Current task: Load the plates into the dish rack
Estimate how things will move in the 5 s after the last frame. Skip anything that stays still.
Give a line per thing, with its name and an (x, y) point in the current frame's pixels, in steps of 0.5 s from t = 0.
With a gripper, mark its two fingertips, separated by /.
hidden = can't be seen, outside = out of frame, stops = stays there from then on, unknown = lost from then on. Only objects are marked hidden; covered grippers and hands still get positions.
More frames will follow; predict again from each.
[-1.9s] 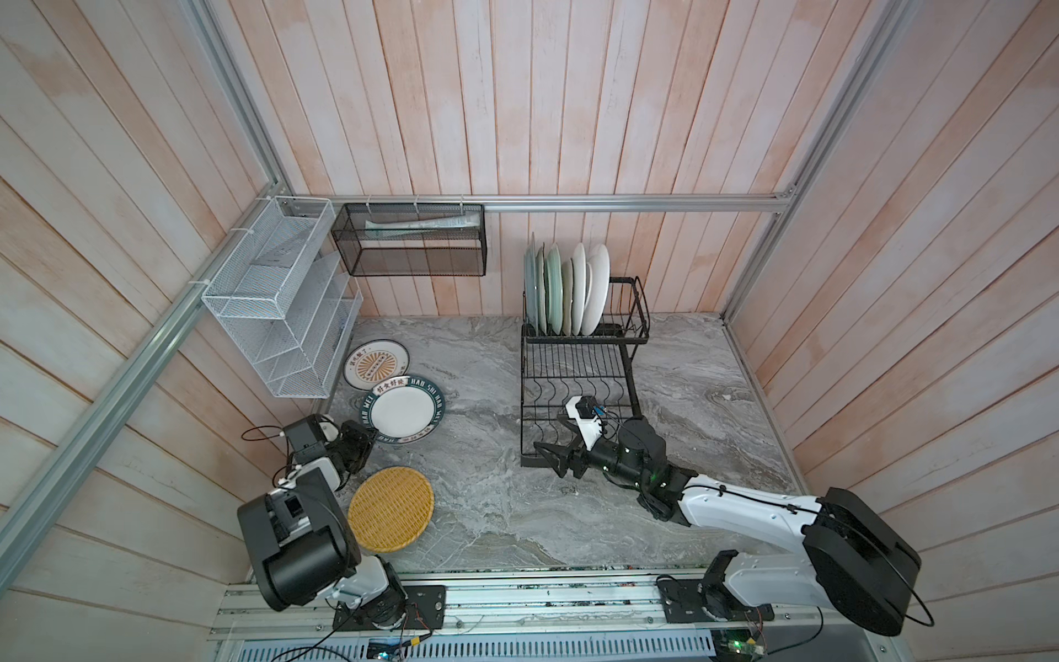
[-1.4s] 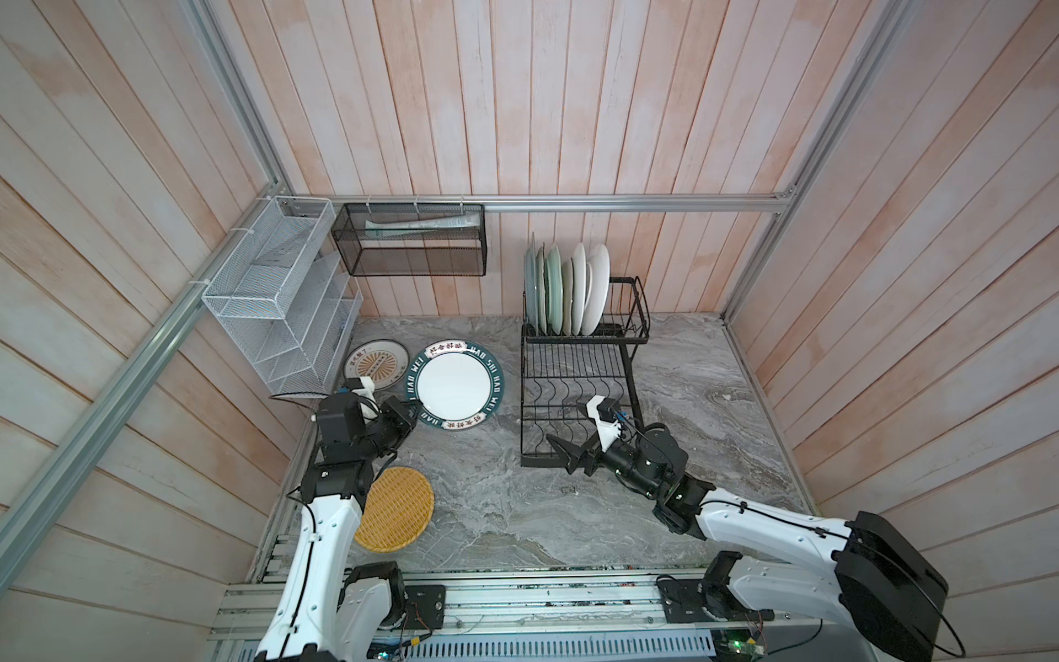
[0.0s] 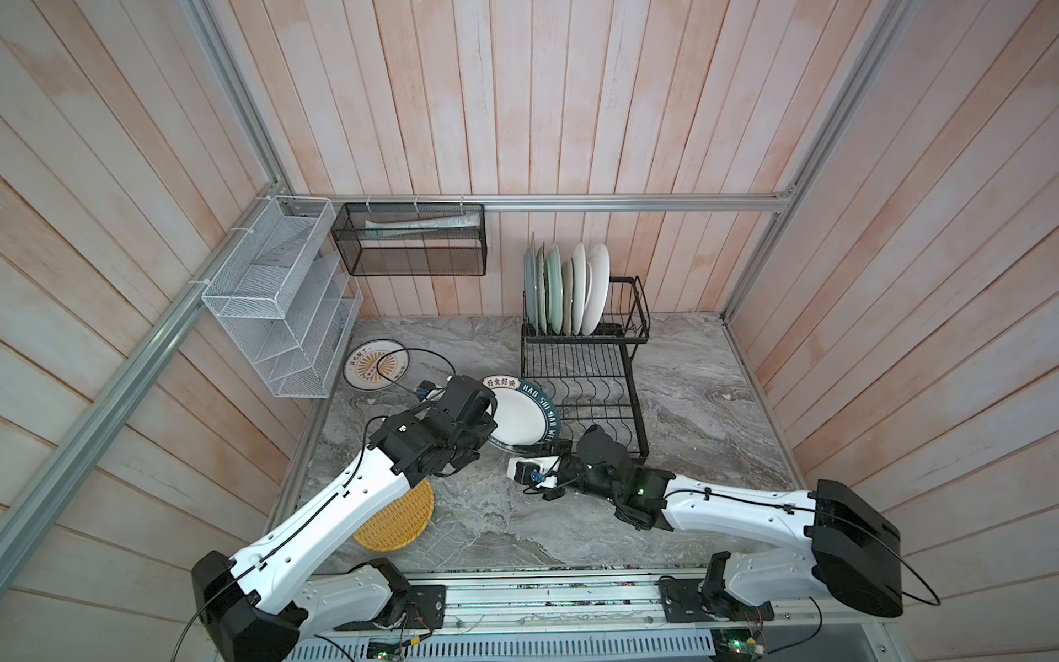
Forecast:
white plate with green rim: (516, 414) (521, 415) (538, 405) (571, 373) (599, 311) (643, 252) (656, 259) (644, 278) (629, 285) stops
robot's left gripper: (480, 427)/(482, 426) (477, 429)/(478, 427) (433, 422)/(468, 407) (410, 432)/(455, 443) stops
robot's right gripper: (511, 466)/(514, 447) (507, 452)/(508, 449) (545, 426)/(546, 423) (568, 402)/(570, 400) (568, 363)/(570, 362) (651, 262)/(653, 261) (689, 256)/(690, 256) (658, 269)/(659, 269) (639, 276)/(640, 276) (630, 281)/(631, 281) (626, 274)/(627, 274)

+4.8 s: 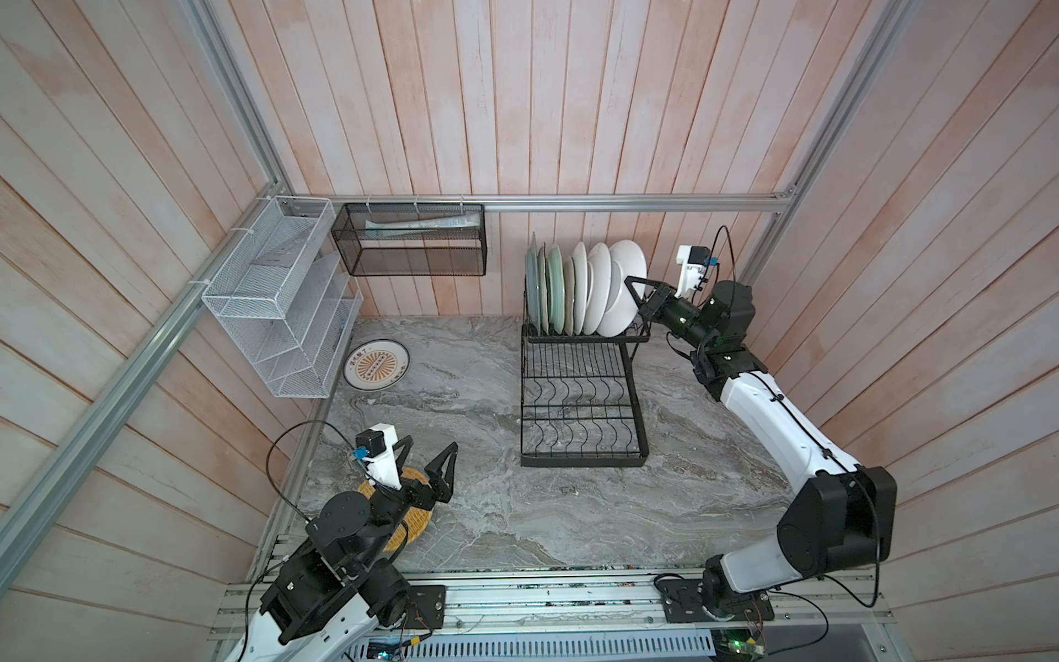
robot's left gripper: (413, 438)/(456, 445) (414, 438)/(457, 445) (415, 438)/(458, 445) (416, 438)/(459, 445) (415, 438)/(459, 445) (415, 438)/(459, 445) (415, 438)/(459, 445) (415, 438)/(458, 445) (414, 438)/(457, 445) (414, 438)/(457, 445) (416, 478)/(451, 457)
robot's right gripper: (627, 278)/(629, 279) (627, 264)/(629, 264) (624, 268)/(625, 269) (627, 253)/(629, 254) (617, 265)/(619, 266) (607, 275)/(609, 275) (606, 277)/(612, 279) (610, 271)/(622, 273) (611, 263)/(639, 270) (670, 289)/(693, 292) (640, 368)/(660, 365)

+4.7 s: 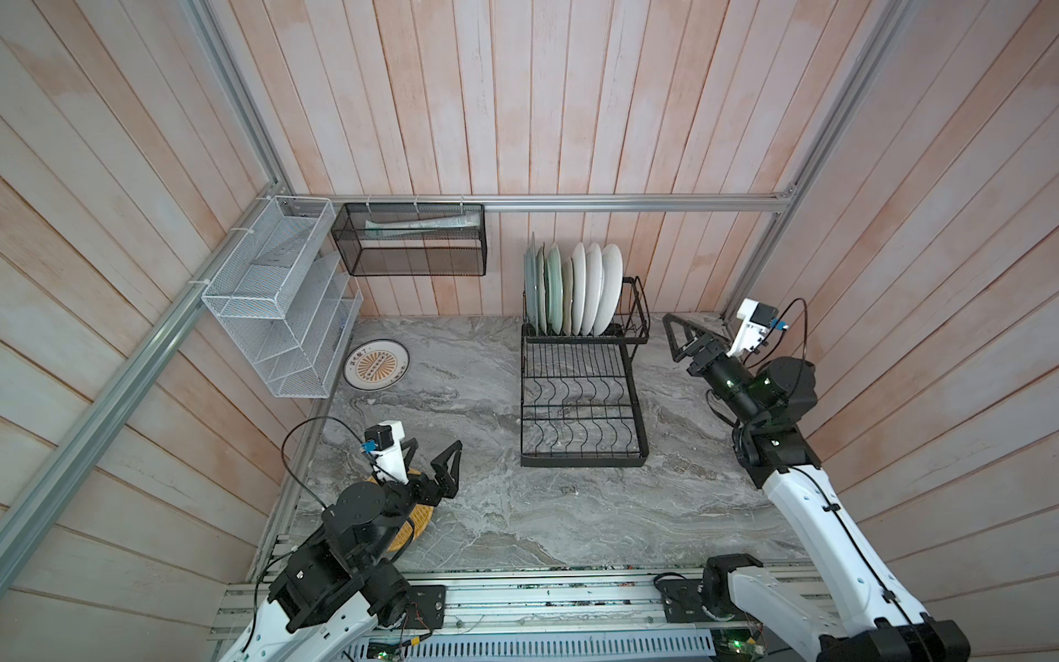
yellow woven-pattern plate: (391, 508) (391, 508) (391, 508) (391, 508) (408, 492) (430, 476) (447, 467) (447, 467) (447, 467) (450, 463) (453, 449)
robot's left gripper: (417, 441)/(460, 444) (409, 500)/(442, 471) (403, 508)/(435, 475) (406, 494)/(437, 464) (426, 478)/(456, 453) (469, 449)/(496, 427) (451, 426)/(475, 406) (412, 499)/(427, 474) (422, 500)/(436, 477) (432, 493)/(438, 478) (440, 475)/(441, 473)
robot's right gripper: (667, 316)/(686, 323) (601, 400)/(622, 392) (541, 462)/(562, 434) (536, 467)/(557, 439) stops

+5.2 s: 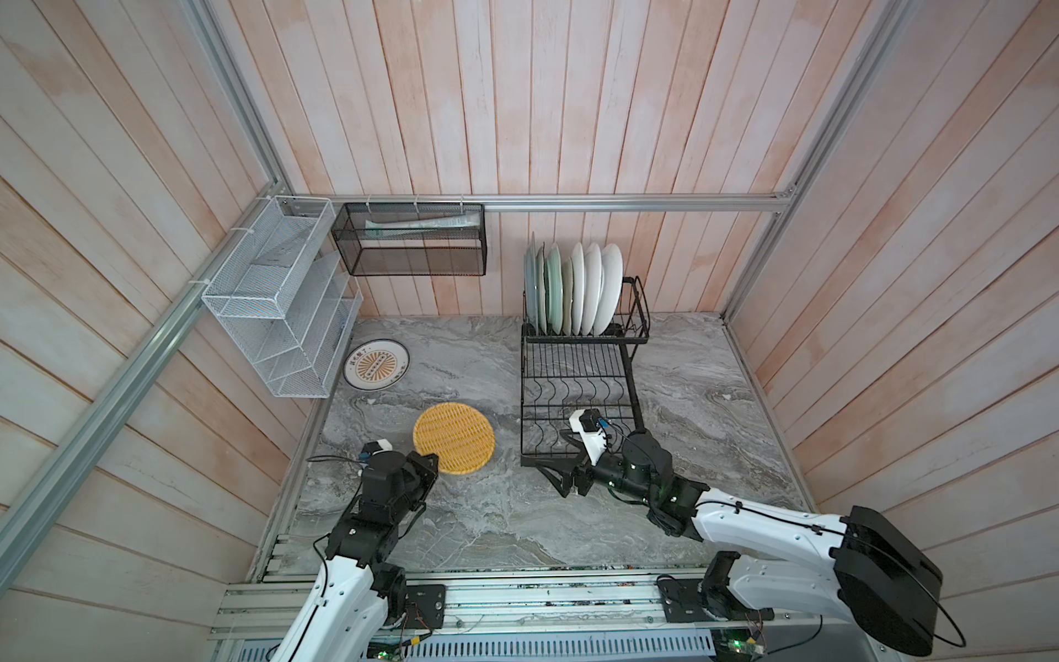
yellow woven-pattern plate: (453, 439) (460, 414) (486, 404) (497, 411) (500, 412) (544, 358) (673, 246) (656, 262) (633, 279) (624, 290) (619, 292)
robot's left gripper: (434, 458)/(435, 456) (439, 429)/(440, 427) (478, 412)/(480, 411) (479, 416)/(481, 414) (458, 426)/(492, 396) (427, 428)/(463, 428) (430, 439)/(470, 451) stops
robot's right gripper: (536, 462)/(559, 434) (529, 462)/(556, 424) (505, 457)/(526, 418) (506, 439)/(513, 425) (503, 442)/(505, 439) (549, 395)/(551, 392) (668, 267)/(671, 266) (661, 268)/(663, 268) (633, 284)/(635, 284) (627, 290)/(629, 291) (621, 293)/(623, 293)

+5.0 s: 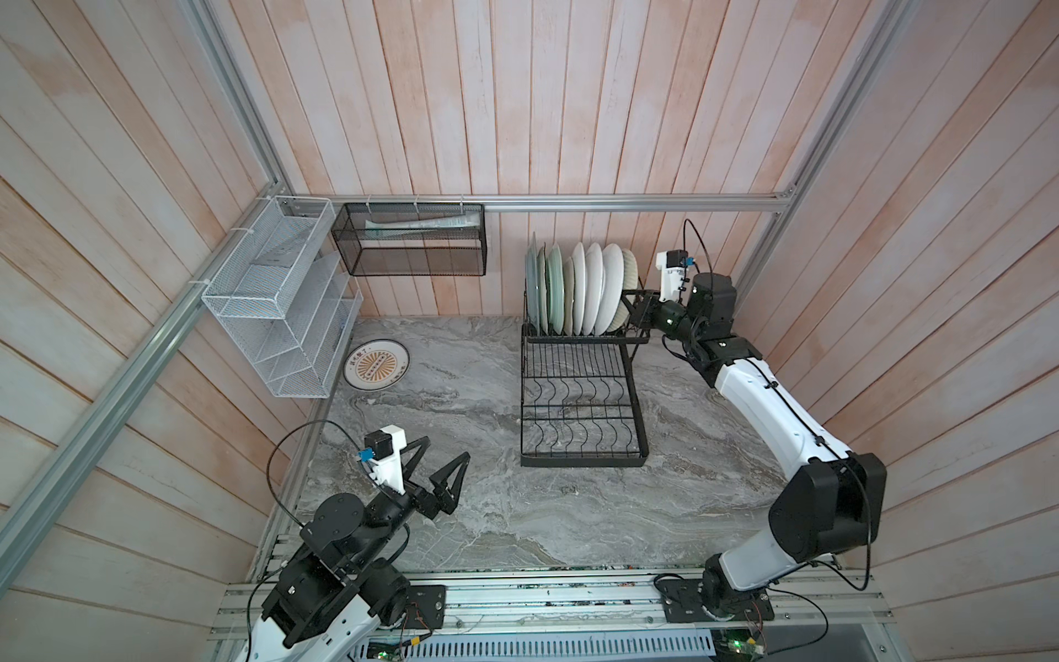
robot's left gripper: (430, 439)/(468, 455) (430, 439)/(468, 455) (432, 439)/(470, 454) (434, 438)/(473, 453) (434, 438)/(473, 453) (433, 439)/(472, 453) (438, 441)/(477, 448) (416, 443)/(448, 424) (385, 440)/(393, 413) (375, 414)/(378, 393) (370, 402)/(369, 388)
robot's right gripper: (622, 293)/(624, 293) (615, 296)/(617, 296) (615, 296)/(620, 296) (613, 297)/(623, 297) (613, 291)/(631, 291) (631, 280)/(655, 280) (639, 349)/(669, 341) (585, 432)/(613, 411) (567, 446)/(598, 425) stops

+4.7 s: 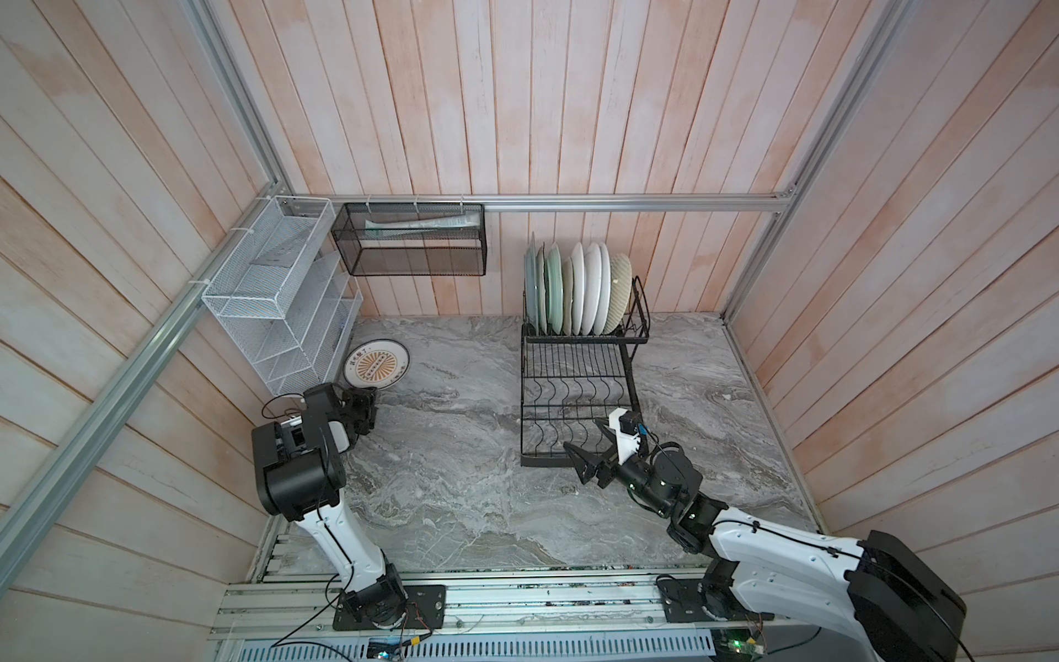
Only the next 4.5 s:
white plate with orange sunburst: (376, 364) (376, 364) (377, 361) (380, 359) (382, 356) (399, 364) (421, 377) (455, 396) (488, 408) (487, 415)
robot's left gripper: (374, 406)/(375, 388) (368, 403)/(368, 390) (390, 384)/(390, 372) (388, 384)/(387, 373) (386, 381)/(386, 378) (415, 398)/(415, 397) (408, 408)/(408, 407) (444, 424)/(445, 423) (471, 432)/(472, 431) (470, 436)/(471, 435)
robot's right gripper: (565, 443)/(595, 421) (566, 443)/(595, 420) (566, 443)/(595, 420) (568, 442)/(597, 420) (568, 443)/(597, 420) (569, 443)/(598, 420) (562, 452)/(591, 422) (524, 475)/(547, 430) (499, 474)/(510, 438) (491, 445)/(492, 442)

